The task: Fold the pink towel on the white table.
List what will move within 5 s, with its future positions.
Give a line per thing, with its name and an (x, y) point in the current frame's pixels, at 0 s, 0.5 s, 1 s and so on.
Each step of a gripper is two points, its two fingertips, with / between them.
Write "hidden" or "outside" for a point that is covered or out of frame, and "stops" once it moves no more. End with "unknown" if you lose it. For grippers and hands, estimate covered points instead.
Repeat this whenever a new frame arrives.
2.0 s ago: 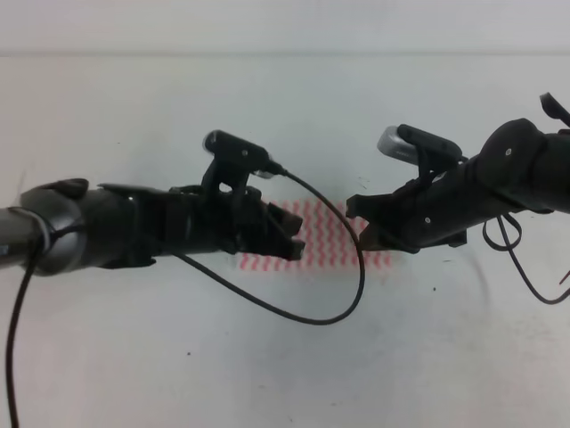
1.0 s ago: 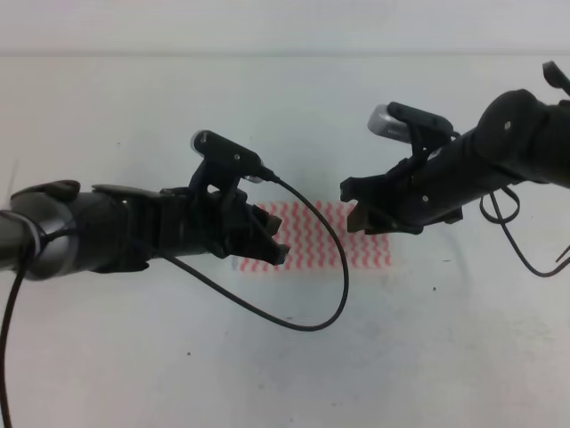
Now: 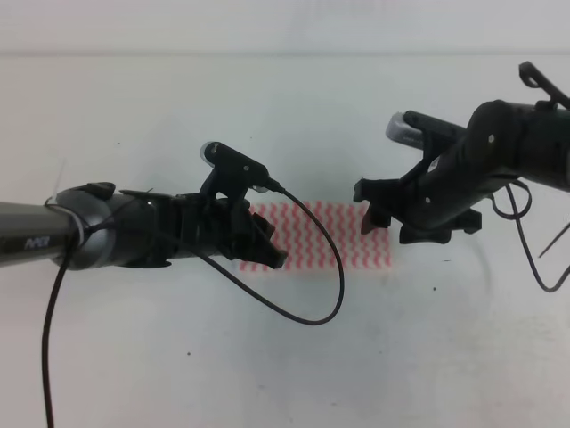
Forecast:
left gripper: (274, 228)/(271, 238) (275, 228)/(271, 238) (275, 228)/(272, 238) (275, 228)/(272, 238) (276, 228)/(272, 238) (276, 228)/(273, 238) (277, 228)/(273, 238) (279, 229)/(275, 238) (289, 230)/(285, 240) (295, 221)/(291, 232) (284, 217)/(280, 228)
right gripper: (363, 231)/(402, 242) (362, 232)/(399, 242) (360, 232)/(397, 242) (360, 232)/(394, 241) (361, 232)/(391, 240) (365, 233)/(385, 239) (372, 236)/(378, 239) (373, 236)/(377, 239) (361, 218)/(366, 222) (354, 202)/(359, 207) (354, 203)/(359, 207)

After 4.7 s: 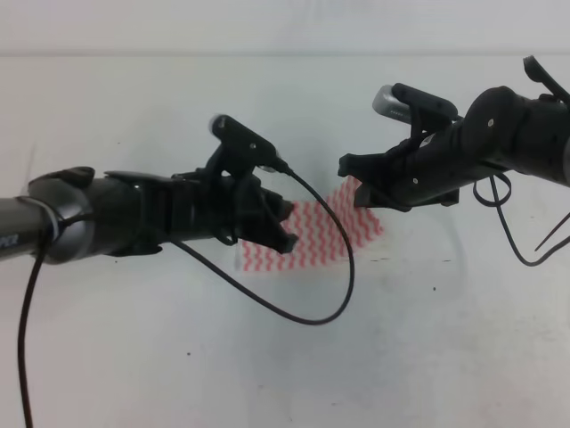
pink and white zigzag towel: (313, 230) (311, 231) (306, 231) (294, 232) (289, 232) (287, 232) (286, 233) (284, 233) (280, 234) stops
left gripper: (292, 205)/(288, 217) (278, 226)/(274, 236) (273, 238)/(269, 248) (280, 239)/(277, 250) (279, 239)/(276, 250) (273, 238)/(270, 249) (266, 238)/(263, 248) (268, 237)/(265, 248) (269, 237)/(266, 248) (264, 235)/(261, 246) (242, 224)/(240, 235)
right gripper: (354, 202)/(359, 207) (354, 204)/(358, 207) (345, 202)/(349, 206) (322, 197)/(327, 201) (312, 194)/(316, 199) (309, 194)/(313, 198) (306, 194)/(310, 198) (299, 195)/(304, 200) (280, 200)/(285, 205) (264, 207)/(268, 211) (264, 208)/(268, 212)

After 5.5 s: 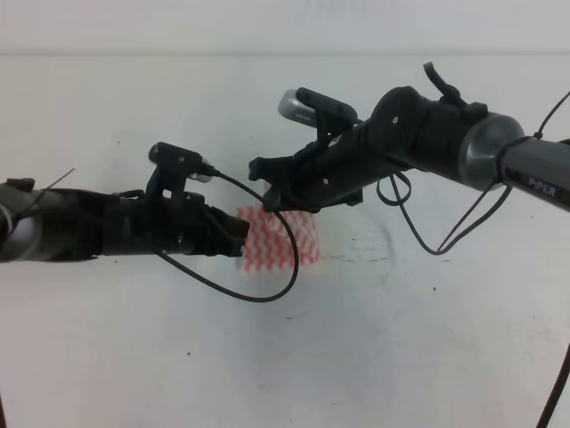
right gripper: (264, 207)/(268, 211) (264, 207)/(268, 211) (258, 225)/(262, 229) (254, 233)/(259, 237) (251, 239)/(255, 244) (246, 241)/(250, 245) (248, 234)/(252, 238) (250, 227)/(254, 231) (249, 222)/(254, 226) (243, 225)/(248, 230) (247, 232)/(253, 237)

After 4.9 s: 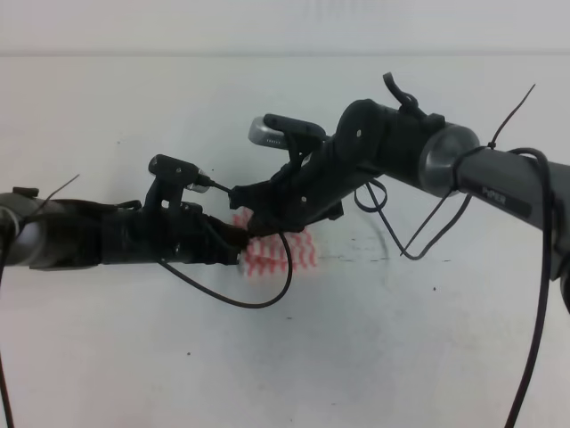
left gripper: (248, 232)/(246, 243) (240, 226)/(238, 237) (232, 220)/(230, 231) (224, 214)/(222, 225) (232, 202)/(230, 213) (243, 183)/(241, 195) (261, 216)/(258, 228) (256, 208)/(253, 220) (245, 185)/(242, 198) (238, 176)/(236, 189) (268, 193)/(264, 206)
right gripper: (248, 231)/(253, 235) (243, 237)/(255, 242) (237, 243)/(258, 248) (231, 250)/(260, 254) (235, 259)/(246, 265) (246, 247)/(252, 254) (274, 238)/(279, 243) (285, 221)/(290, 226) (290, 203)/(295, 207) (303, 192)/(311, 196) (335, 200)/(355, 206)

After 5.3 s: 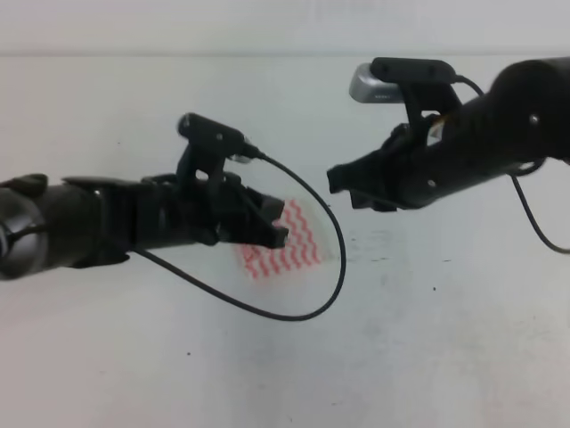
pink and white zigzag towel: (273, 239) (274, 239) (273, 242) (271, 240) (272, 242) (274, 243) (274, 245) (275, 245) (280, 246) (286, 248) (287, 249)
left gripper: (284, 202)/(280, 216) (288, 245)/(283, 257) (279, 218)/(275, 230) (260, 234)/(257, 245) (280, 233)/(276, 244) (302, 230)/(299, 241) (307, 211)/(304, 222) (306, 209)/(304, 220) (317, 222)/(314, 233) (319, 210)/(315, 223) (255, 111)/(248, 129)
right gripper: (353, 204)/(379, 210) (360, 209)/(388, 217) (359, 203)/(387, 213) (358, 204)/(386, 213) (358, 203)/(385, 212) (357, 201)/(384, 210) (356, 197)/(383, 207) (355, 193)/(382, 203) (355, 192)/(381, 203) (363, 192)/(388, 203) (422, 190)/(439, 202)

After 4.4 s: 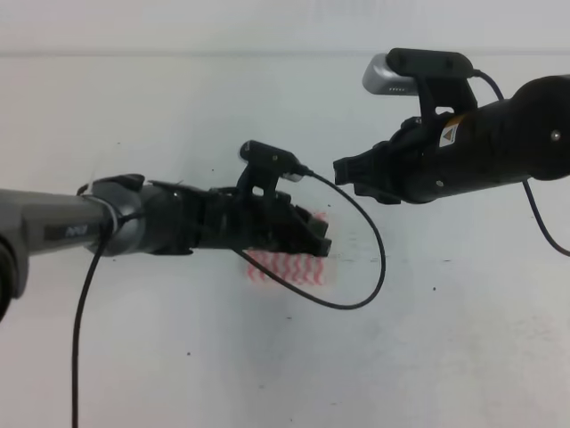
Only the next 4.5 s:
left gripper: (328, 224)/(324, 235) (263, 124)/(257, 142) (131, 164)/(124, 189) (27, 245)/(21, 270) outside outside outside outside outside outside
right gripper: (355, 193)/(381, 203) (414, 190)/(432, 202) (494, 269)/(514, 282) (537, 337)/(559, 352) outside outside outside outside outside outside

